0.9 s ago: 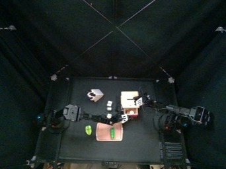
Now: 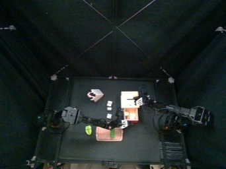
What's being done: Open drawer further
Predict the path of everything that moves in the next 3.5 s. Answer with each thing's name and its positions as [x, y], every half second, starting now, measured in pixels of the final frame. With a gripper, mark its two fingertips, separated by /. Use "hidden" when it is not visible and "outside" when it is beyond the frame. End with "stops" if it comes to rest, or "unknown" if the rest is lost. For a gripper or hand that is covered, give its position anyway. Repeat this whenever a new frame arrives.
left gripper: [133, 124]/[133, 123] [133, 125]/[133, 123] [133, 125]/[133, 124] [132, 125]/[132, 124] [132, 126]/[132, 124] [130, 125]/[130, 123] [129, 125]/[129, 123] [129, 126]/[129, 125]

